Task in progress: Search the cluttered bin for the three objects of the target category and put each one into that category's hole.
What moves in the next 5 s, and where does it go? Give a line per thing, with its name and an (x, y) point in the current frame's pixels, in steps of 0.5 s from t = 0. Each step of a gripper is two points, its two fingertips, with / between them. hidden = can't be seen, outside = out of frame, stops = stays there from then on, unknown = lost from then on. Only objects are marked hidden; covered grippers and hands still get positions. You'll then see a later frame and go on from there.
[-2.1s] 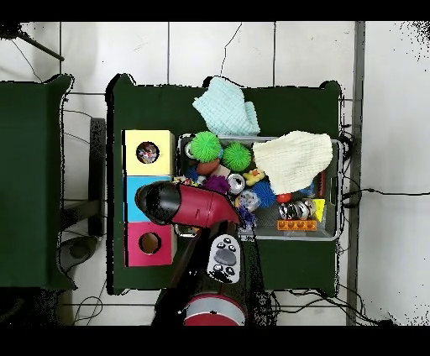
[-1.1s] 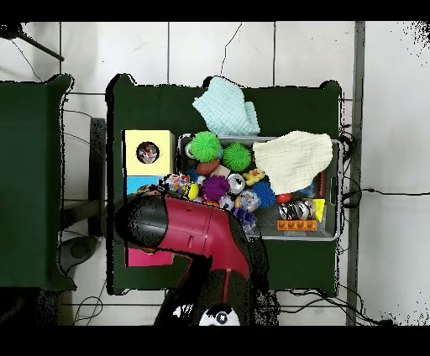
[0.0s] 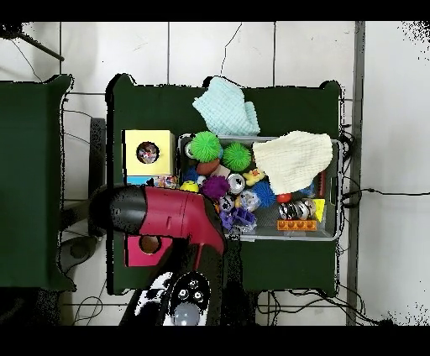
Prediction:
crumpled multicolored paper ball: (165, 184) (165, 179) (157, 166) (146, 156) (143, 152) (141, 147) (142, 145) (147, 144) (150, 144) (150, 147) (151, 148)
gripper: (165, 201)/(165, 201) (166, 194)/(166, 194) (157, 180)/(157, 180) (146, 168)/(146, 168) (146, 165)/(146, 165) (146, 158)/(146, 158) (146, 156)/(146, 156) (154, 156)/(154, 156) (158, 154)/(158, 154) (156, 156)/(156, 156) (153, 148)/(153, 148)

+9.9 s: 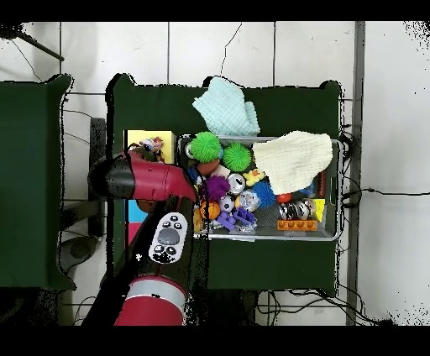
gripper: (149, 148)/(158, 152) (148, 149)/(158, 154) (145, 152)/(155, 157) (136, 171)/(149, 177) (132, 171)/(145, 177) (135, 172)/(148, 178) (143, 174)/(153, 179) (148, 176)/(148, 176) (143, 175)/(143, 175) (138, 163)/(138, 163) (143, 158)/(143, 158)

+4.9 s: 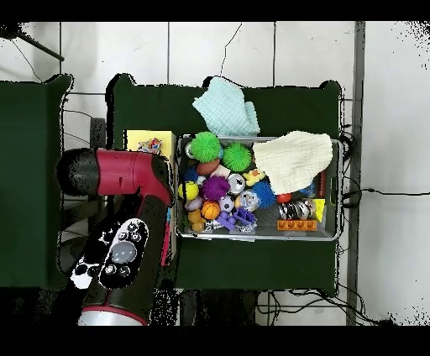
gripper: (140, 159)/(140, 159) (150, 152)/(150, 152) (156, 152)/(156, 152) (155, 154)/(155, 154) (153, 147)/(153, 147) (152, 144)/(152, 144) (152, 144)/(152, 144) (152, 144)/(152, 144) (152, 145)/(152, 145) (153, 147)/(153, 147) (154, 149)/(154, 149)

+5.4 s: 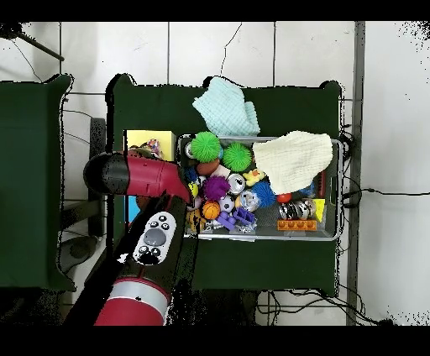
gripper: (155, 155)/(155, 155) (154, 157)/(154, 157) (156, 156)/(156, 156) (156, 162)/(156, 162) (157, 171)/(157, 171) (161, 167)/(161, 167) (160, 159)/(160, 159) (160, 158)/(160, 158) (158, 157)/(158, 157) (144, 148)/(144, 148) (135, 142)/(135, 142)

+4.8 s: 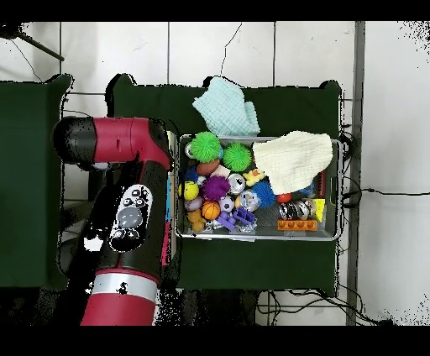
gripper: (134, 144)/(134, 144) (144, 130)/(144, 130) (154, 122)/(154, 122) (154, 124)/(154, 124) (154, 124)/(154, 124) (152, 125)/(152, 125) (146, 126)/(146, 126) (147, 130)/(147, 130) (158, 129)/(158, 129) (159, 127)/(159, 127) (149, 136)/(149, 136)

